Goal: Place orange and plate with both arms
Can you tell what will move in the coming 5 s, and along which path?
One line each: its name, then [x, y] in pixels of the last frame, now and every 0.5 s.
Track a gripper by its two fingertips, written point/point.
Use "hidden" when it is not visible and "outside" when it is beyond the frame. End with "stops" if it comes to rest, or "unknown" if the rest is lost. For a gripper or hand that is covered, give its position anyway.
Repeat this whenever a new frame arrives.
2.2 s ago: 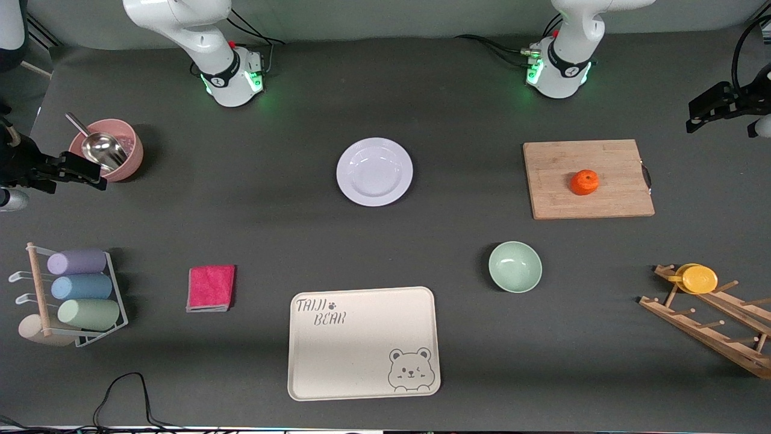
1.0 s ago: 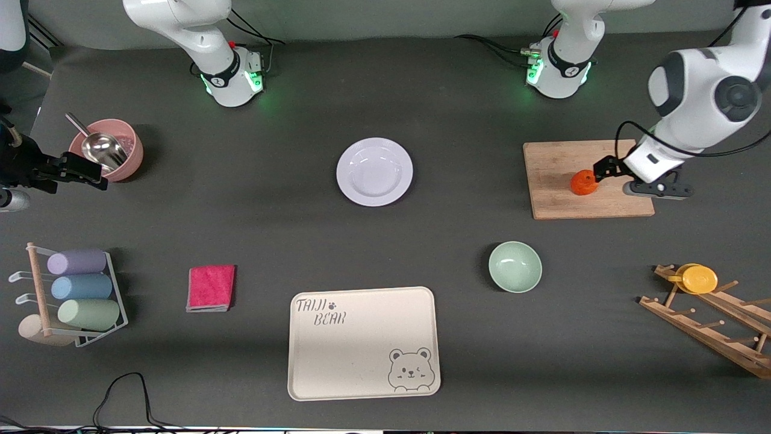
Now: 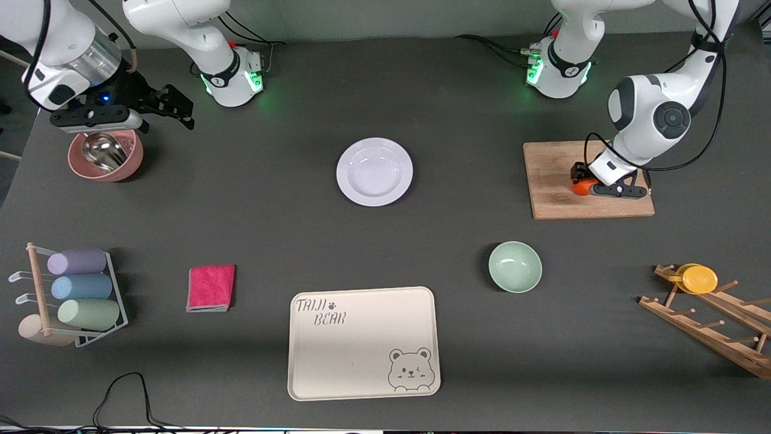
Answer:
orange: [585, 182] [525, 171] [465, 159] hidden hidden [372, 181] stops
robot's left gripper: [576, 181]/[598, 183] [558, 179]/[580, 178] [459, 159]/[482, 154] [372, 172]/[394, 167] [363, 178]/[386, 172] [373, 171]/[407, 162] [490, 193]/[532, 185] [601, 186]/[649, 181] [679, 167]/[729, 163] [686, 144]/[738, 144] [681, 133]/[733, 133]
robot's right gripper: [148, 130]/[190, 126] [174, 127]/[207, 120] [215, 135]/[233, 122] [249, 152]/[257, 138] [266, 168]/[271, 154] [276, 173]/[280, 162] [282, 176]/[287, 165] [285, 179]/[290, 169] [291, 178]/[293, 172] [300, 179]/[302, 174] [327, 180]/[329, 175]

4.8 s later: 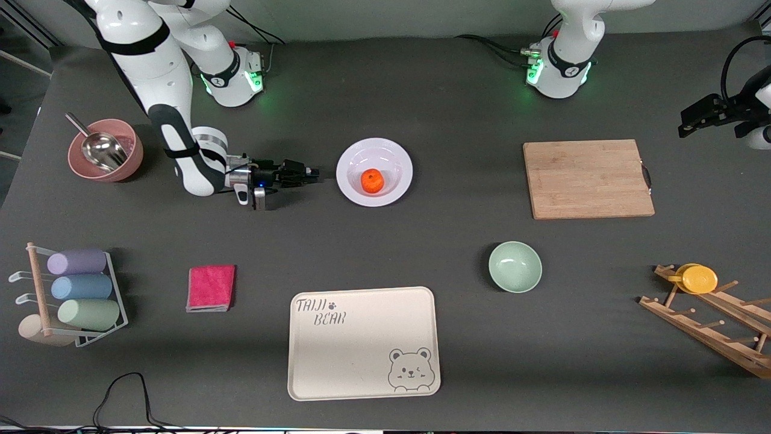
orange: [372, 181] [372, 181] [374, 183] [373, 193] [371, 206] [370, 246] [360, 312] [358, 351] [365, 346] stops
pale lavender plate: [375, 171] [375, 171] [376, 174] [377, 183] [376, 195] [376, 234] [368, 300] [366, 339] [371, 335] stops
robot's right gripper: [318, 179]/[319, 173] [343, 181]/[346, 175] [346, 180]/[346, 179] [347, 189]/[347, 188] [340, 199]/[340, 198] [336, 233]/[336, 232] [326, 305]/[326, 305] [327, 340]/[327, 340] [339, 332]/[340, 332] stops

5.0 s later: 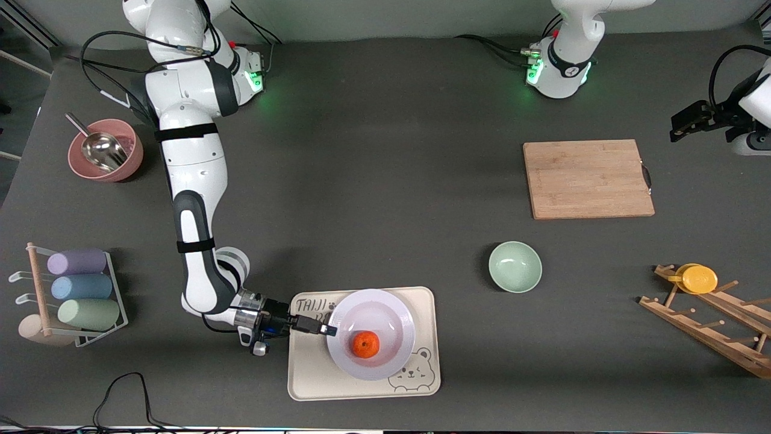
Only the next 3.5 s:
robot's right gripper: [335, 333]/[337, 333] [326, 334]/[331, 333] [281, 339]/[298, 334] [194, 312]/[227, 299] [73, 250]/[120, 237] [38, 187]/[87, 178] [44, 178]/[93, 168] [53, 187]/[101, 178]

